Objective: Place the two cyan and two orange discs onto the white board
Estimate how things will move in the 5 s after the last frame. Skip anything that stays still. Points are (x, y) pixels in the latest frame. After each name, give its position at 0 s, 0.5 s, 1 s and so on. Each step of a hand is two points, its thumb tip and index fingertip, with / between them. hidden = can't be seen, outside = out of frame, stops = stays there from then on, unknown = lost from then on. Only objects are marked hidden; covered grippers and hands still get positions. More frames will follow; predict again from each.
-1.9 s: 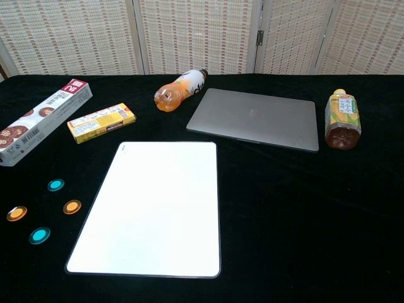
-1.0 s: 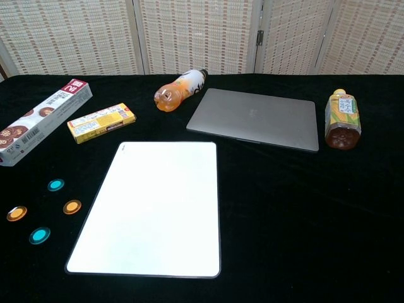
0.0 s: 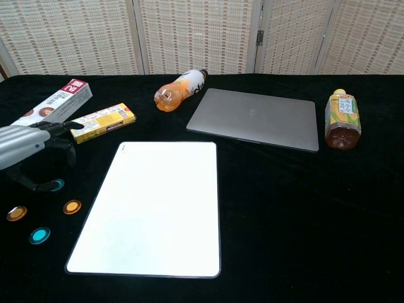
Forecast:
cyan disc: (56, 185) (56, 185) (56, 184) (56, 184) (71, 174) (115, 165) (130, 172) (136, 175) stops
silver and black robot hand: (57, 184)/(73, 165) (50, 190)/(64, 175) (49, 190)/(61, 178) (49, 190)/(58, 179) (64, 179)/(73, 167) (104, 169)/(114, 158) (94, 171)/(108, 158) (61, 191)/(78, 176) (28, 221)/(49, 203) (24, 239)/(46, 221) (29, 246)/(48, 229)

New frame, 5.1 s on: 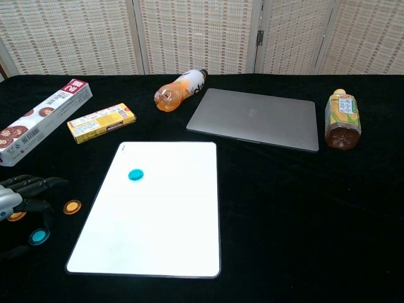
cyan disc: (39, 237) (39, 236) (35, 231) (61, 194) (111, 172) (117, 171) (121, 175) stops
silver and black robot hand: (30, 247)/(48, 230) (31, 245)/(47, 229) (28, 239)/(44, 223) (54, 203)/(69, 187) (105, 180)/(118, 166) (112, 178)/(124, 166) (112, 179)/(130, 162) (89, 182)/(106, 166) (61, 209)/(80, 192) (63, 217)/(80, 201) (72, 211)/(87, 197)

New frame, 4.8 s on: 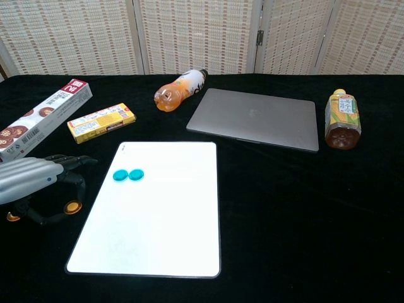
orange disc: (73, 207) (87, 196) (100, 190) (104, 200) (106, 203) stops
orange disc: (16, 213) (16, 213) (16, 213) (16, 213) (16, 213) (16, 213) (16, 213) (16, 213) (16, 213) (22, 208) (55, 190)
silver and black robot hand: (66, 215)/(81, 201) (82, 205)/(96, 191) (95, 199)/(108, 185) (99, 208)/(114, 194) (91, 205)/(112, 185) (46, 194)/(67, 171) (15, 216)/(35, 195) (13, 221)/(30, 202) (14, 224)/(29, 207) (19, 217)/(32, 202) (52, 200)/(65, 185)

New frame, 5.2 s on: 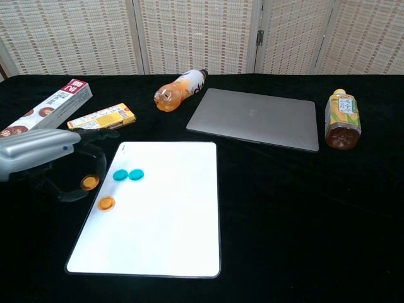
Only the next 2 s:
orange disc: (90, 182) (127, 198) (134, 204) stops
silver and black robot hand: (87, 193)/(100, 179) (123, 207)/(137, 195) (128, 211)/(143, 198) (104, 177)/(126, 153) (74, 139)/(98, 109)

